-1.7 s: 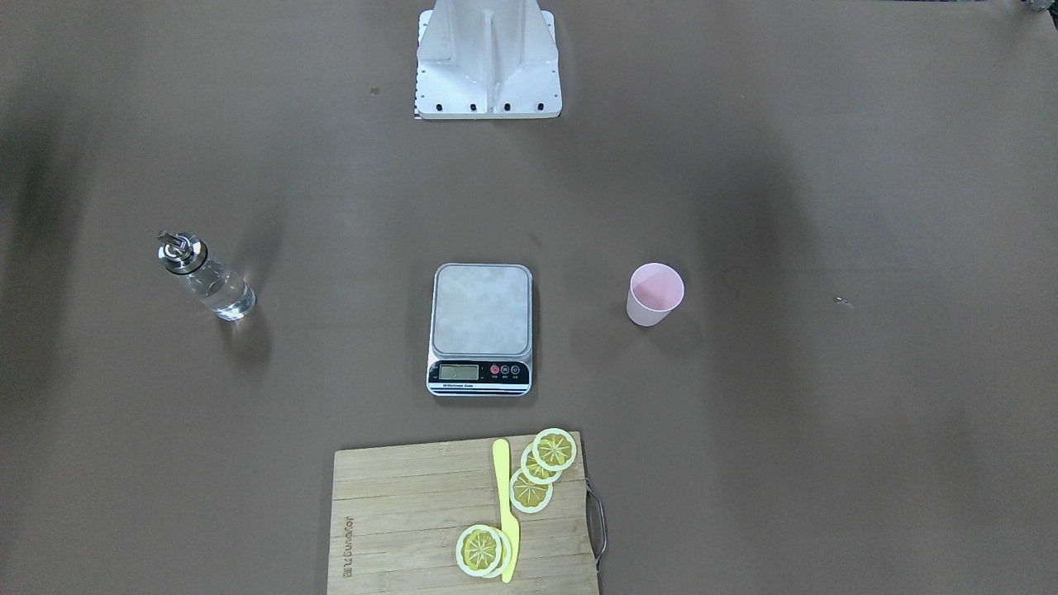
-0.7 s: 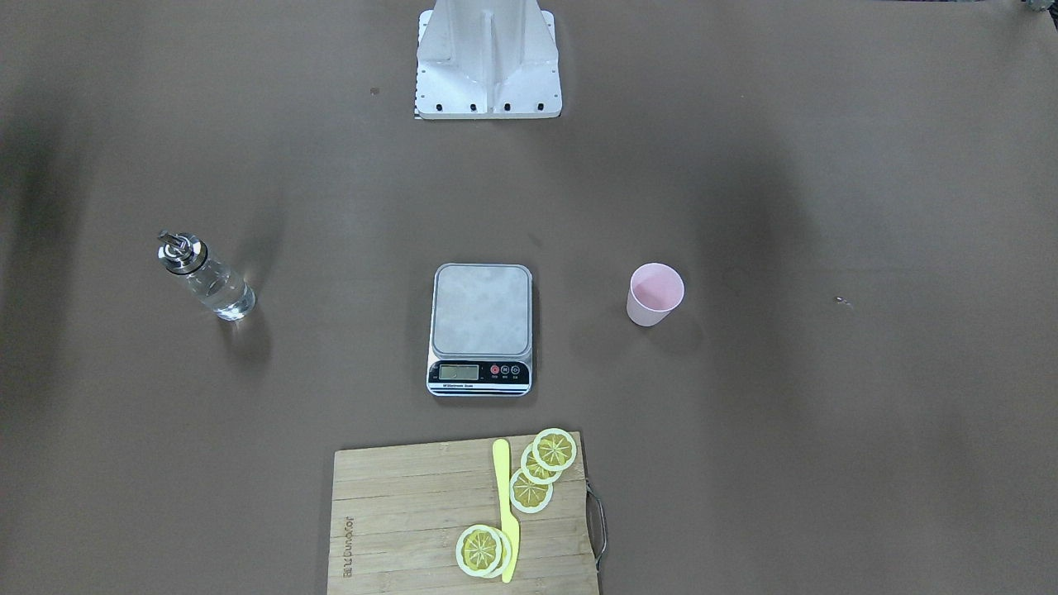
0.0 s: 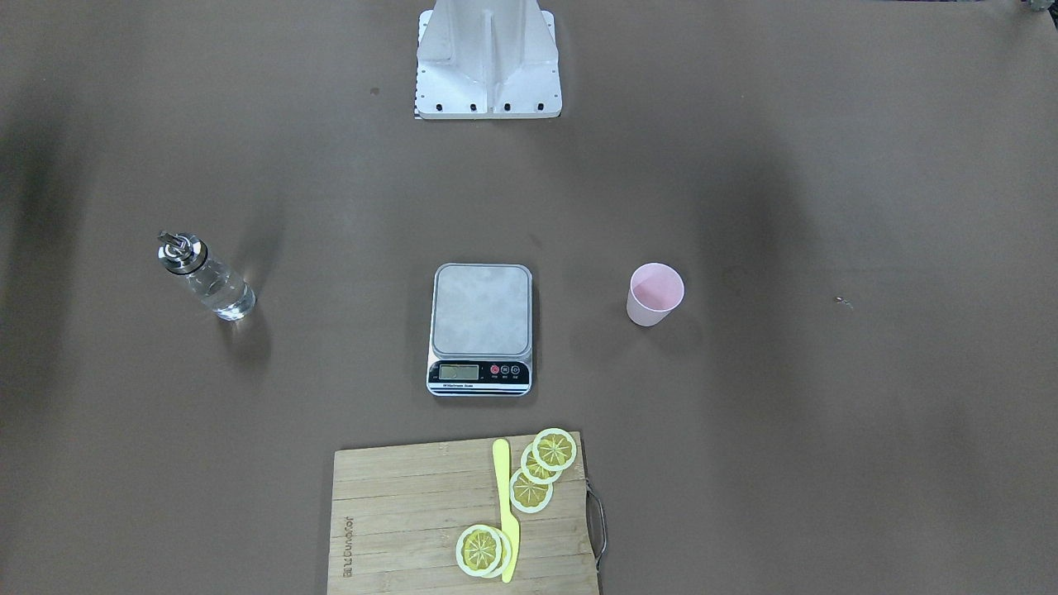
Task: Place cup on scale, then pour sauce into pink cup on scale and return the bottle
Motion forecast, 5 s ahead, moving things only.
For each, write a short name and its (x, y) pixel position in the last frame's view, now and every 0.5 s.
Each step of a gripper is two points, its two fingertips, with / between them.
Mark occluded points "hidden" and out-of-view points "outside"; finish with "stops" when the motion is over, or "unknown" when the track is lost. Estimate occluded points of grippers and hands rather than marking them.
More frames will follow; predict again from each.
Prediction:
pink plastic cup: (655, 294) (655, 294) (655, 294) (655, 294) (655, 294) (655, 294) (655, 294) (655, 292) (655, 290) (627, 290) (573, 293)
robot's left gripper: outside outside outside (914, 266)/(848, 270) (748, 260)/(689, 267) (705, 265)/(649, 271) (708, 273)/(653, 280) (710, 290)/(662, 297) (685, 292)/(677, 293) (681, 280)/(679, 280) (624, 279)/(622, 279)
robot's right gripper: outside outside outside outside outside outside outside outside outside outside (53, 229)/outside

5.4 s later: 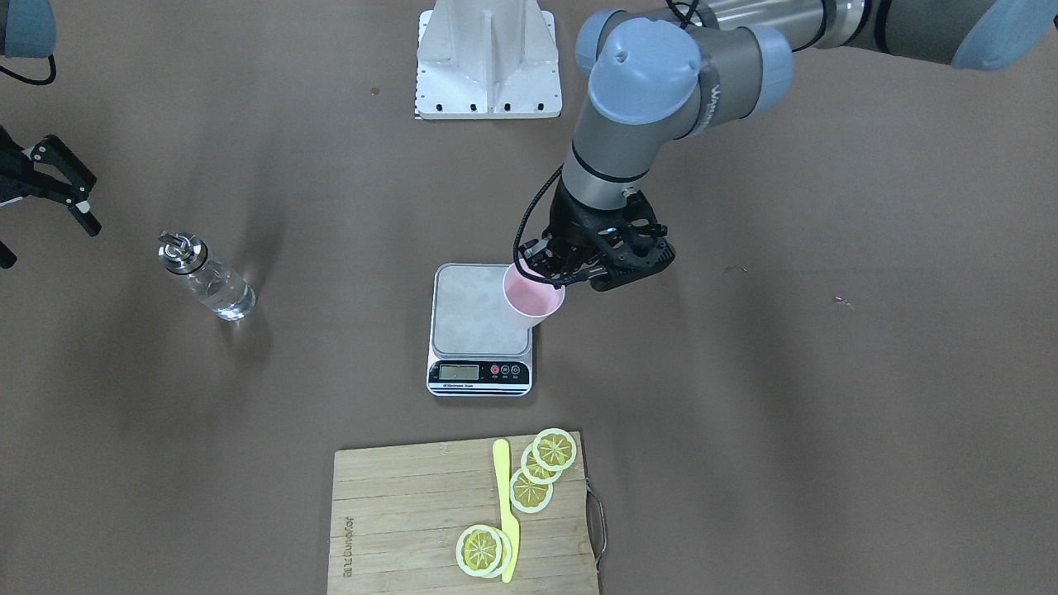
pink plastic cup: (532, 294) (516, 297) (500, 301) (484, 304) stops
robot's left gripper: (561, 283)/(560, 284) (518, 277)/(516, 278) (502, 283)/(500, 283) (510, 292)/(509, 293) (522, 281)/(491, 291) (551, 263)/(491, 278) (562, 266)/(502, 281) (581, 268)/(521, 281) (597, 267)/(537, 279) (601, 269)/(541, 282) (606, 272)/(546, 284)
robot's right gripper: (92, 234)/(13, 261) (107, 200)/(32, 230) (118, 182)/(43, 215) (120, 176)/(46, 210) (120, 175)/(46, 209) (136, 169)/(65, 202) (176, 177)/(109, 206) (195, 203)/(131, 229) (217, 223)/(157, 248) (224, 243)/(164, 267) (239, 256)/(180, 281)

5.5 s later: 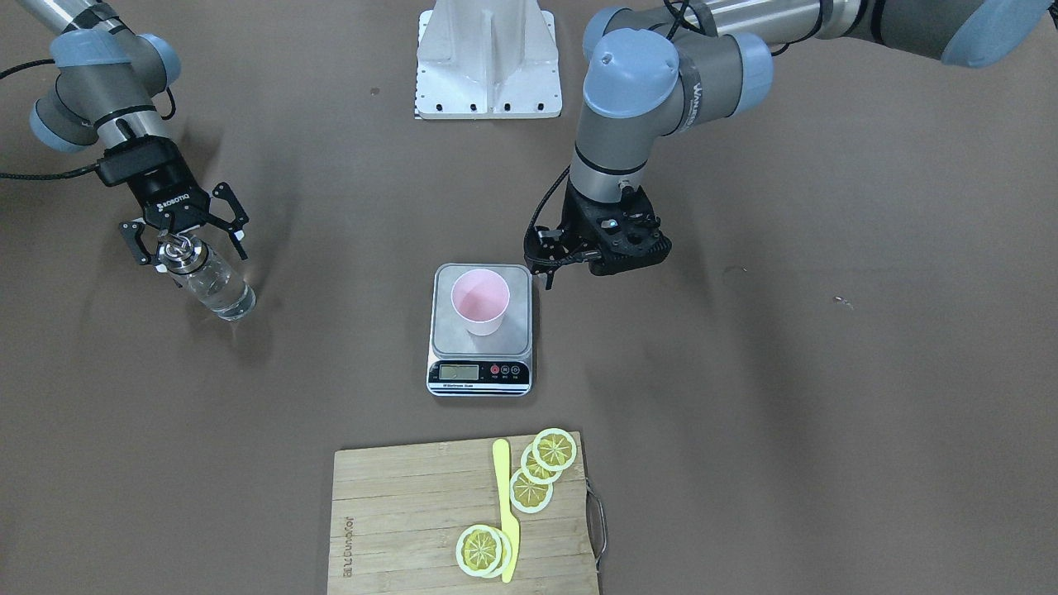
clear glass bottle with metal spout: (210, 279) (210, 279) (210, 279) (208, 280) (206, 281) (227, 282) (247, 284) (276, 287) (316, 301) (336, 307) (336, 305)
robot's left gripper: (608, 272)/(549, 285) (609, 272)/(550, 285) (609, 273)/(550, 285) (609, 273)/(550, 286) (610, 273)/(551, 286) (629, 281)/(568, 294) (743, 296)/(675, 301) (858, 308)/(786, 315) (953, 316)/(875, 318) (961, 319)/(883, 321) (962, 321)/(884, 324)
robot's right gripper: (244, 261)/(187, 285) (236, 266)/(181, 290) (242, 269)/(187, 294) (240, 272)/(187, 296) (229, 282)/(185, 300) (229, 285)/(179, 301) (258, 291)/(201, 303) (302, 297)/(246, 305) (340, 310)/(295, 315) (356, 321)/(319, 323) (349, 312)/(323, 305)

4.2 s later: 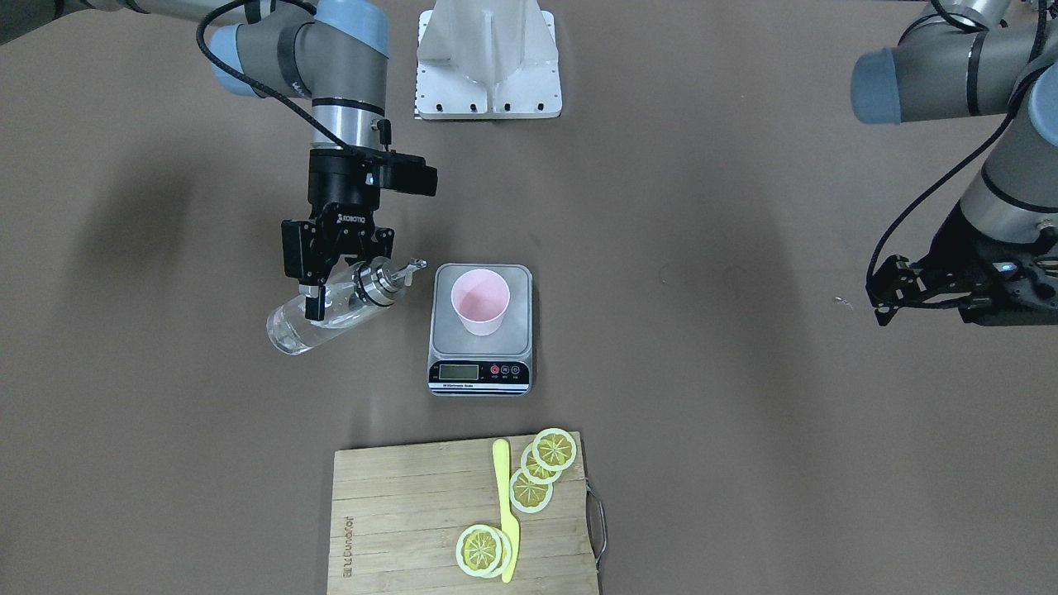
clear glass bottle with metal spout: (336, 307) (336, 306) (336, 303) (337, 300) (338, 298) (340, 295) (342, 293) (336, 300) (305, 299) (229, 285) (214, 306)
robot's left gripper: (960, 317)/(882, 319) (961, 320)/(884, 322) (962, 323)/(885, 327) (963, 333)/(887, 337) (964, 336)/(888, 339) (964, 337)/(888, 340) (964, 337)/(888, 340) (962, 337)/(886, 340) stops
robot's right gripper: (353, 319)/(312, 323) (353, 318)/(322, 316) (348, 308)/(327, 299) (344, 316)/(328, 305) (340, 318)/(331, 305) (343, 314)/(337, 299) (350, 312)/(340, 298) (362, 321)/(339, 312) (333, 313)/(290, 311) (261, 299)/(201, 302) (237, 308)/(177, 316)

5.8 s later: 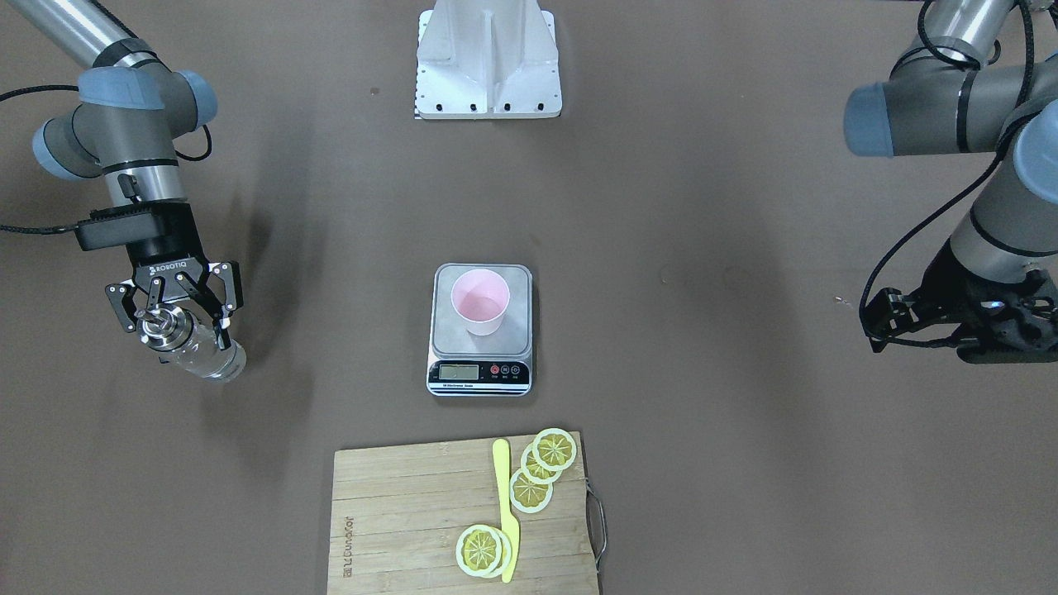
robot's right gripper: (221, 351)/(169, 361) (219, 354)/(168, 363) (218, 356)/(168, 365) (222, 356)/(172, 366) (222, 357)/(173, 366) (226, 355)/(177, 365) (229, 353)/(179, 364) (231, 342)/(161, 357) (221, 317)/(152, 332) (226, 290)/(159, 307) (211, 227)/(145, 250)

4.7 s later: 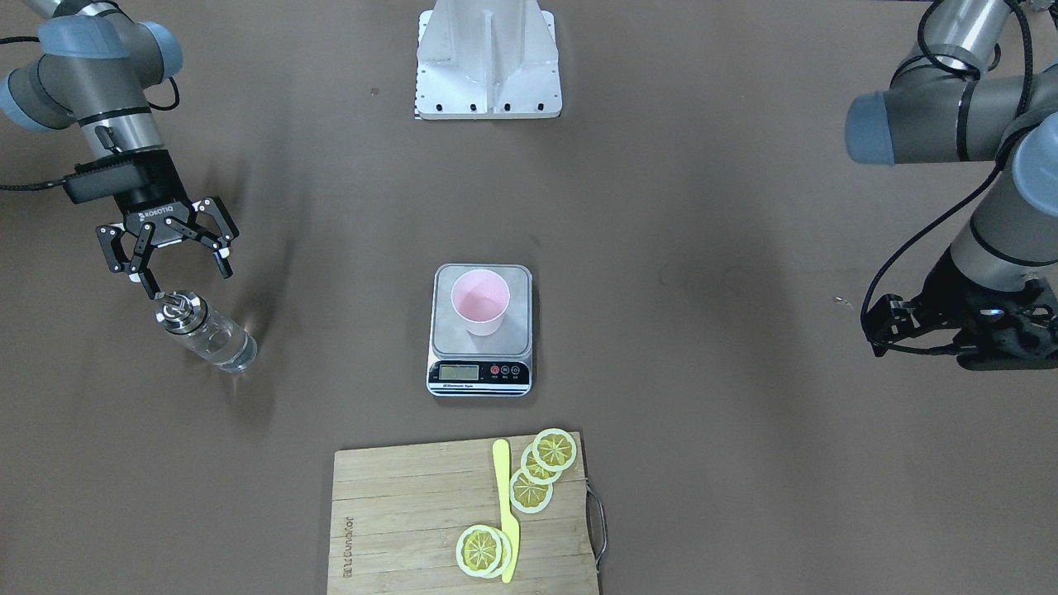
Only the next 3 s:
robot's left gripper: (955, 348)/(878, 350) (955, 347)/(879, 349) (955, 349)/(878, 350) (990, 349)/(911, 350) outside/(1047, 307) outside outside
robot's right gripper: (226, 271)/(159, 289) (186, 214)/(118, 237) (61, 213)/outside outside outside outside outside

